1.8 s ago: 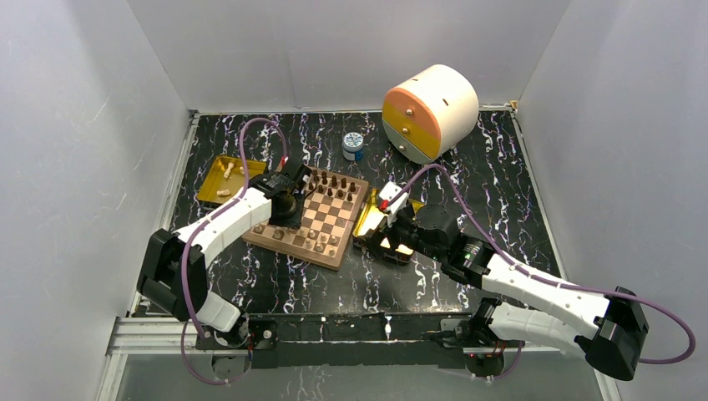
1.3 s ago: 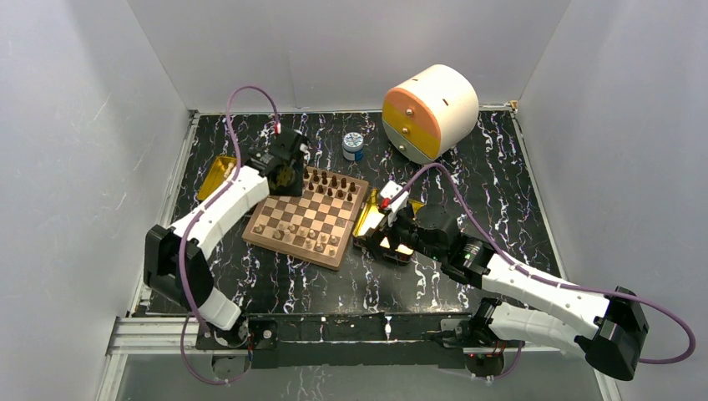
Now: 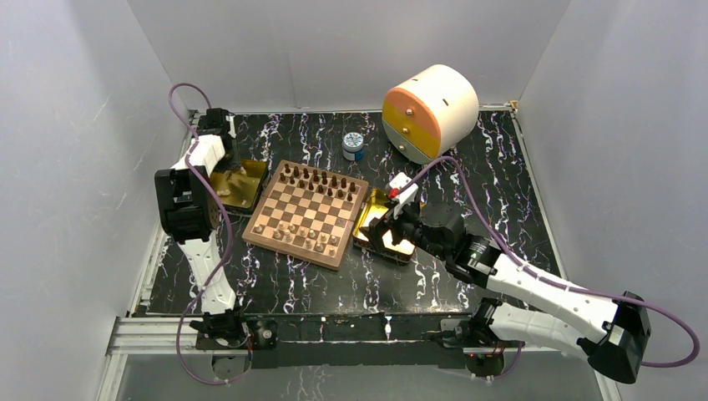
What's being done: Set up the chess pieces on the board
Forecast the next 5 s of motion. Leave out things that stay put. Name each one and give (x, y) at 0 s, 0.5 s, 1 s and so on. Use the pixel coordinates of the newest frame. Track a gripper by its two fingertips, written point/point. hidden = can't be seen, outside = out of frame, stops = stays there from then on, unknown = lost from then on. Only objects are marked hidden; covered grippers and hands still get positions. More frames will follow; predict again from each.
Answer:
tall light wooden chess piece: hidden hidden hidden hidden hidden hidden hidden hidden hidden (291, 165) (323, 194)
robot's left gripper: (224, 172)/(232, 171) (223, 170)/(231, 169) (225, 174)/(230, 173) (227, 177)/(231, 176) (227, 171)/(232, 170) (238, 173)/(242, 172) (253, 178)/(257, 177) (256, 188)/(261, 187) (250, 172)/(254, 171) (284, 172)/(288, 171) (320, 203)/(324, 202)
robot's right gripper: (360, 227)/(384, 204) (360, 226)/(385, 203) (361, 225)/(385, 202) (360, 227)/(384, 203) (358, 228)/(382, 205) (358, 227)/(382, 206) (359, 227)/(383, 205) (358, 227)/(382, 205) (356, 228)/(380, 206) (347, 222)/(364, 197) (340, 218)/(343, 198)

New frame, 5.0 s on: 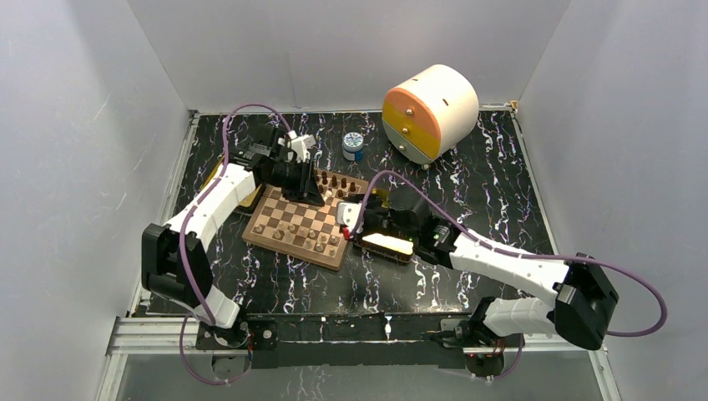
tall light wooden chess piece: (325, 196) hidden hidden (333, 210) hidden (336, 213) (333, 207) stops
robot's left gripper: (321, 204)/(325, 204) (330, 212)/(333, 212) (330, 218)/(333, 218) (329, 212)/(332, 212) (334, 204)/(339, 203) (328, 194)/(335, 193) (325, 185)/(334, 186) (324, 190)/(332, 192) (323, 197)/(330, 199) (326, 202)/(331, 204) (326, 205)/(330, 206)
robot's right gripper: (339, 218)/(342, 198) (336, 218)/(334, 203) (335, 214)/(334, 208) (334, 212)/(334, 206) (335, 219)/(335, 213) (339, 217)/(341, 212) (335, 212)/(338, 207) stops

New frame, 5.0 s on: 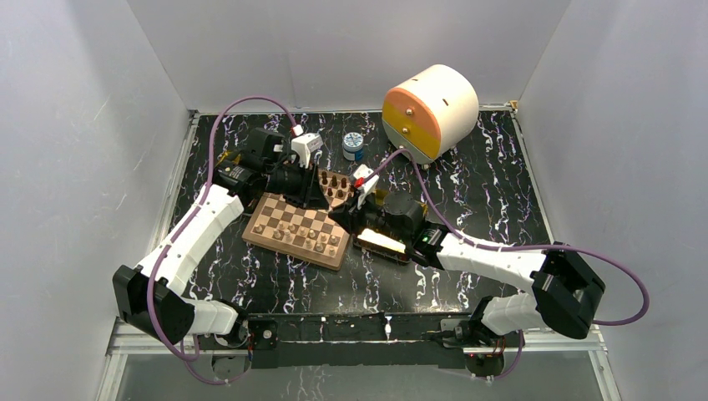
tall light wooden chess piece: (329, 207) (313, 215) hidden hidden hidden hidden hidden hidden hidden hidden (298, 238)
robot's left gripper: (326, 205)/(330, 206) (317, 207)/(320, 208) (303, 217)/(307, 218) (294, 224)/(298, 224) (294, 231)/(299, 231) (295, 233)/(299, 233) (296, 232)/(300, 233) (295, 235)/(300, 235) (295, 235)/(301, 235) (295, 232)/(302, 232) (300, 203)/(311, 204)
robot's right gripper: (329, 212)/(333, 208) (330, 220)/(352, 199) (356, 211)/(382, 191) (363, 217)/(390, 197) stops

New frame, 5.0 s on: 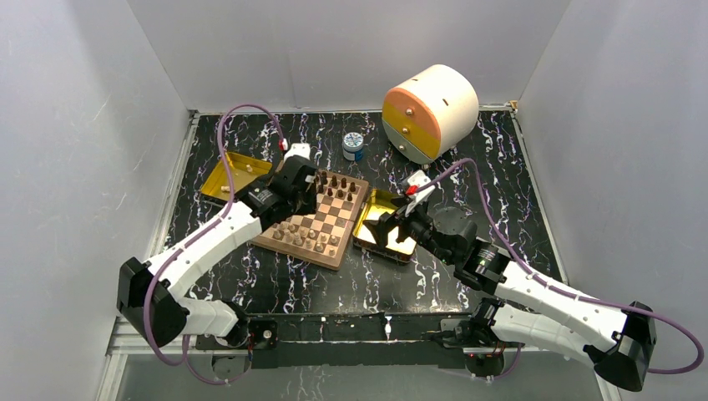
robot's left gripper: (300, 202)/(311, 202) (249, 174)/(257, 171) (242, 163)/(247, 162) (245, 170)/(251, 169) (247, 167)/(252, 166) (249, 166)/(252, 166) (242, 164)/(245, 163) (243, 179)/(246, 177) (262, 196)/(265, 195) (267, 215)/(270, 214) (270, 216)/(273, 215)

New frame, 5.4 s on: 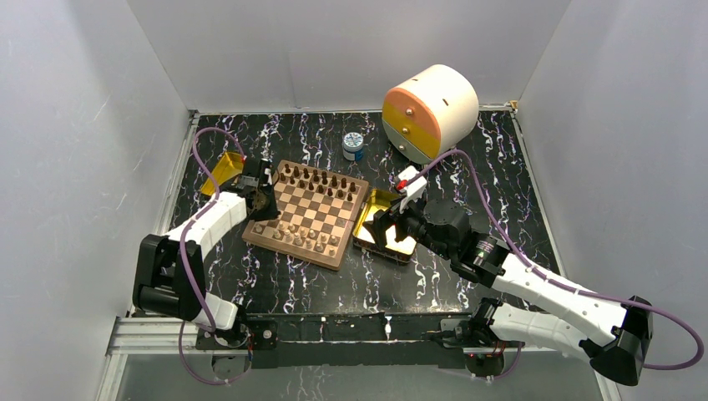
robot's left gripper: (271, 217)/(274, 217) (271, 221)/(274, 220) (271, 220)/(274, 220) (270, 222)/(275, 221) (269, 224)/(275, 223) (269, 210)/(276, 209) (252, 179)/(264, 176) (226, 180)/(233, 175) (225, 185)/(236, 177) (215, 187)/(225, 179) (218, 186)/(228, 178)

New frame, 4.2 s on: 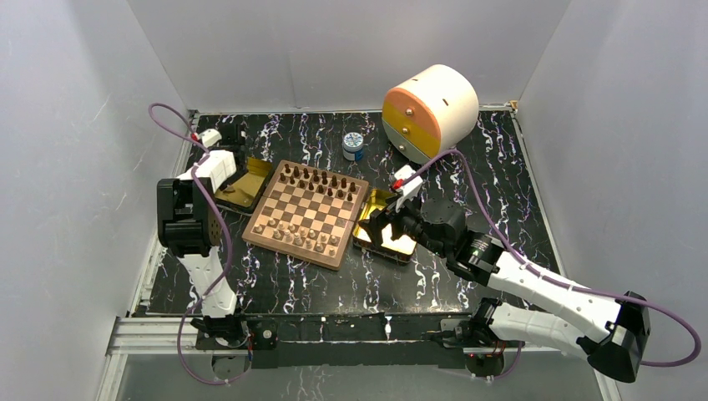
light wooden pawn: (228, 188) hidden hidden hidden (233, 187) (236, 170) (260, 160) (307, 179) (331, 199) (340, 211) (344, 218)
robot's left gripper: (220, 186)/(231, 178) (217, 187)/(227, 179) (221, 189)/(230, 181) (225, 188)/(230, 183) (228, 186)/(232, 184) (228, 169)/(232, 166) (257, 153)/(260, 150) (308, 179)/(311, 176) (330, 201)/(333, 199) (338, 214)/(340, 213) (344, 221)/(346, 220)
robot's right gripper: (359, 220)/(385, 200) (359, 220)/(385, 199) (359, 220)/(385, 199) (360, 219)/(386, 198) (359, 218)/(386, 198) (358, 219)/(384, 200) (349, 217)/(375, 200) (340, 218)/(361, 191) (339, 224)/(346, 198) (341, 231)/(343, 210) (343, 226)/(344, 207)

